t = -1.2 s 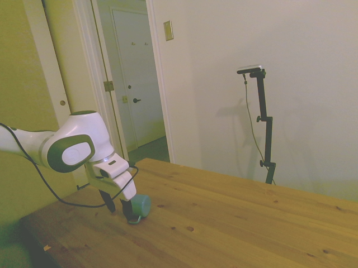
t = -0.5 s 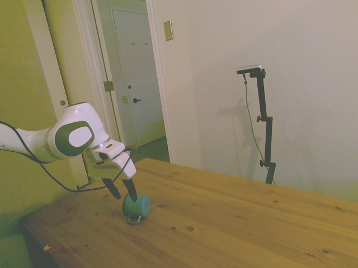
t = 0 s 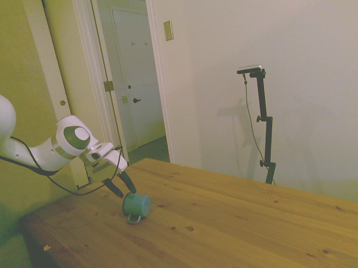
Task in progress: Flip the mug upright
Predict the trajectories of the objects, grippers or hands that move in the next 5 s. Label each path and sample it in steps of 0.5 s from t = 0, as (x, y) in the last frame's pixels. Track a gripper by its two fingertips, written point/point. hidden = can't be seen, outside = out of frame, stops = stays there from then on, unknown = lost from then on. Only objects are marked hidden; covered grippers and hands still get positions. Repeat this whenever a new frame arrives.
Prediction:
teal mug: (136, 208) (136, 208) (136, 208) (136, 208) (136, 208) (138, 208) (138, 204) (140, 194) (151, 176) (152, 192) (152, 200)
gripper: (134, 191)/(122, 195) (134, 191)/(126, 199) (138, 190)/(134, 200) (140, 190)/(136, 200) (139, 189)/(136, 200) (140, 193)/(138, 200) (141, 198)/(140, 199) (139, 186)/(139, 186) (162, 175)/(162, 175) (159, 195)/(159, 195) (161, 205)/(161, 205)

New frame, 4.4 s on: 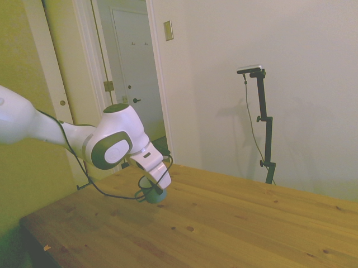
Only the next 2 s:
teal mug: (152, 190) (152, 198) (152, 207) stops
gripper: (160, 193)/(160, 193) (161, 203)/(161, 203) (161, 212)/(161, 212) (160, 212)/(160, 212) (158, 201)/(155, 199)

